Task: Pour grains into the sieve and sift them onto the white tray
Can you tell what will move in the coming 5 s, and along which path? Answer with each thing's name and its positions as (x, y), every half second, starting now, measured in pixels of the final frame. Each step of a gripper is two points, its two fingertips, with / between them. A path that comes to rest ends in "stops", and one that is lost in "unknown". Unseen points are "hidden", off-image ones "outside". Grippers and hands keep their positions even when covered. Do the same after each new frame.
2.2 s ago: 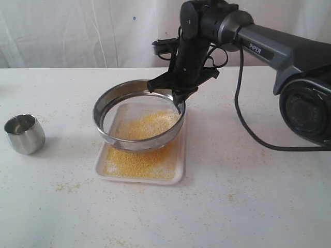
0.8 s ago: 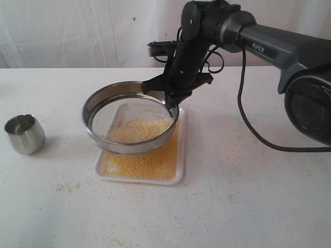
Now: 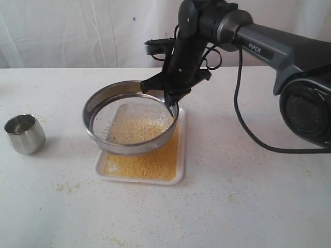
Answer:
round metal sieve: (130, 118) (132, 119) (123, 121) (136, 124) (137, 120) (141, 117) (135, 116) (136, 113) (135, 100) (141, 105) (147, 117)
robot's right gripper: (169, 104)/(171, 103) (169, 106)/(170, 106) (161, 109)/(162, 108) (177, 108)/(179, 107) (180, 102)/(182, 102) (167, 106)/(168, 106) (176, 97)/(177, 97) (170, 105)/(172, 104) stops

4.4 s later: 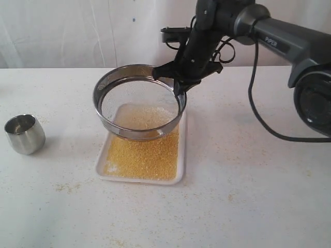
round metal sieve: (140, 102) (145, 115) (139, 128) (140, 113) (145, 122) (154, 138) (156, 118) (151, 128) (156, 131) (164, 123) (157, 126)
robot's right gripper: (174, 96)/(176, 96) (171, 106)/(172, 106) (186, 108)/(188, 107) (166, 104)/(168, 103) (180, 105)/(181, 104) (188, 117)/(189, 117) (192, 107)/(193, 106) (173, 110)/(174, 109) (178, 111)/(179, 110) (183, 116)/(185, 115) (188, 120)/(189, 119)

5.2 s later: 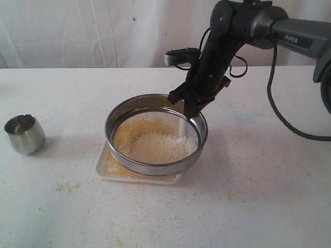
round metal sieve: (156, 135) (159, 137) (151, 133) (144, 128) (137, 122) (143, 124) (144, 124) (138, 125) (138, 127) (139, 132) (140, 145)
robot's right gripper: (186, 118)/(188, 117) (189, 118)/(190, 117) (184, 117)/(186, 117) (173, 125)/(174, 124) (175, 108)/(177, 107) (178, 105)/(179, 105) (181, 106)/(183, 106) (168, 110)/(170, 109) (171, 112)/(172, 111) (171, 111)/(173, 111) (170, 124)/(174, 123)

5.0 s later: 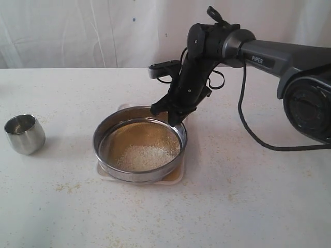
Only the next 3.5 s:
robot's right gripper: (170, 124)/(174, 123) (169, 101)/(183, 95) (224, 104)/(224, 104) (273, 187)/(273, 187) (300, 169)/(301, 169) outside stops

